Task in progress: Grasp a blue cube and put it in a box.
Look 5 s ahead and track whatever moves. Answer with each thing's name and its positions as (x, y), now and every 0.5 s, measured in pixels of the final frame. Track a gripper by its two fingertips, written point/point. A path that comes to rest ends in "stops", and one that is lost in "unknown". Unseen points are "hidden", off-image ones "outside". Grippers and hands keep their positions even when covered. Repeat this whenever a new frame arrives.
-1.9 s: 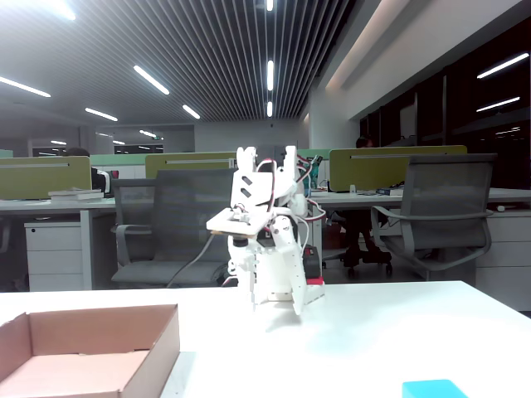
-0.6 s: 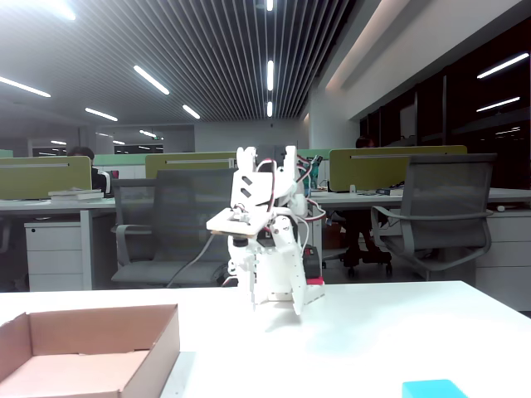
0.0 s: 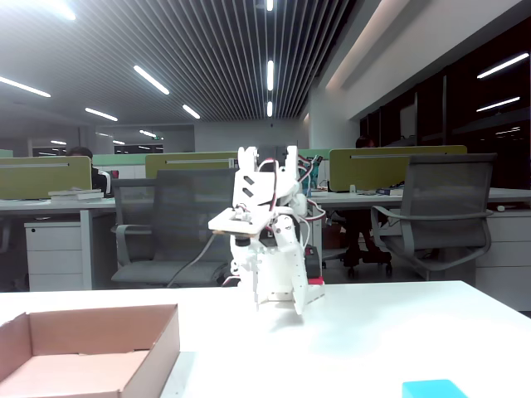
blue cube: (435, 393) (435, 393) (435, 393) (435, 393) (435, 393) (435, 393) (435, 393) (441, 393) (444, 393) (436, 391) (394, 365)
gripper: (264, 313)/(273, 313) (278, 238)/(290, 235) (309, 238)/(329, 235) (362, 312)/(412, 315) (395, 375)/(451, 384) outside outside outside outside outside (390, 386)/(396, 387)

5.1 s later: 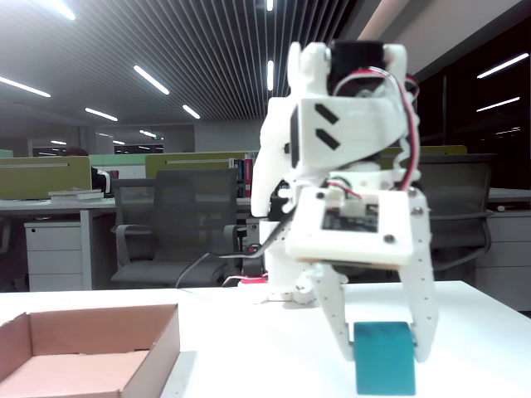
blue cube: (384, 358) (239, 276) (108, 266) (86, 296) (66, 329) (61, 357) (61, 363) stops
gripper: (369, 373)/(375, 374) (223, 282)/(225, 282) (96, 267)/(95, 267) (65, 273)/(63, 274) (54, 326)/(52, 327) (47, 360)/(44, 362) (49, 364)/(46, 366) (50, 366)/(42, 372) (54, 364)/(40, 375) (49, 285)/(36, 289) (93, 207)/(87, 204)

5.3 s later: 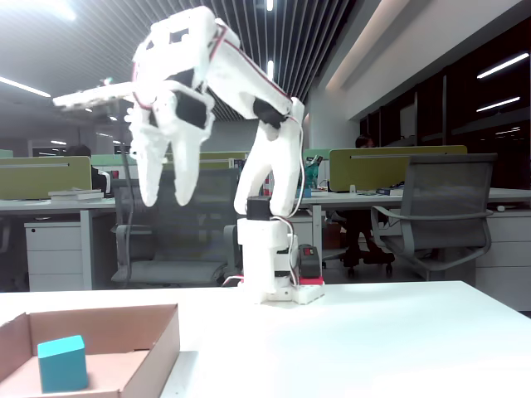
gripper: (151, 208)/(152, 206) (215, 230)/(223, 228) (245, 261)/(255, 260) (260, 290)/(268, 290) (263, 311)/(269, 311) (267, 313)/(272, 313) (267, 314)/(278, 314) stops

